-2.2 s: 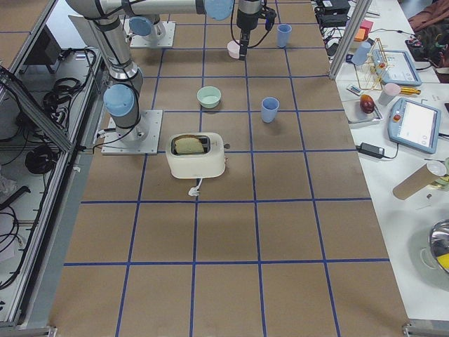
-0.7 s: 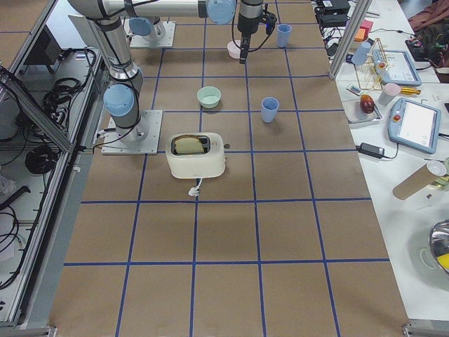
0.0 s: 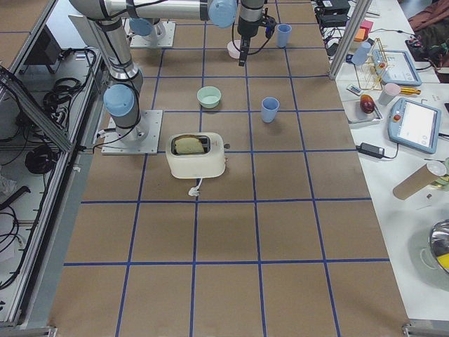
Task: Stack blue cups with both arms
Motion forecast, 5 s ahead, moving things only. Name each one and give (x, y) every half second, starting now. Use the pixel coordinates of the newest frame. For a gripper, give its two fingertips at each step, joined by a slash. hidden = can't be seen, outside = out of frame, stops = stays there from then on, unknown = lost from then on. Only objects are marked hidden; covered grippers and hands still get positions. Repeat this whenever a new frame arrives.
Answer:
blue cup: (283, 35) (283, 35) (283, 35) (283, 35) (281, 35) (277, 38) (267, 46) (248, 49) (230, 54) (218, 63) (211, 68)
left gripper: (241, 66)/(242, 60) (240, 67)/(241, 61) (240, 68)/(241, 62) (240, 68)/(242, 62) (242, 68)/(244, 61) (247, 71)/(248, 65) (257, 82)/(258, 75) (271, 99)/(270, 92) (281, 114)/(279, 107) (277, 116)/(275, 109) (273, 113)/(272, 107)
right gripper: outside outside (288, 34)/(288, 29) (286, 35)/(287, 30) (284, 35)/(284, 31) (279, 38)/(280, 35) (269, 46)/(269, 42) (249, 50)/(250, 47) (231, 55)/(232, 51) (220, 63)/(221, 59) (215, 64)/(216, 60)

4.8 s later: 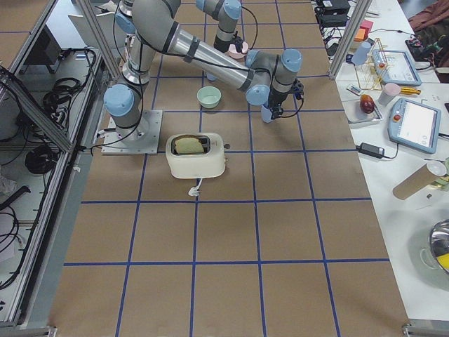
blue cup: (269, 110) (266, 102) (263, 94) (255, 83) (238, 66) (223, 50) (215, 49) (210, 49) (210, 50) (209, 60) (209, 59)
left gripper: (274, 117)/(274, 111) (271, 109)/(271, 103) (267, 100)/(268, 95) (259, 88)/(259, 84) (242, 71)/(243, 67) (226, 55)/(227, 51) (217, 53)/(218, 50) (211, 53)/(212, 49) (211, 53)/(212, 50) (212, 54)/(212, 49) (224, 57)/(225, 51)
right gripper: (214, 67)/(215, 63) (216, 60)/(217, 55) (218, 52)/(219, 48) (220, 48)/(220, 43) outside outside outside outside outside outside outside

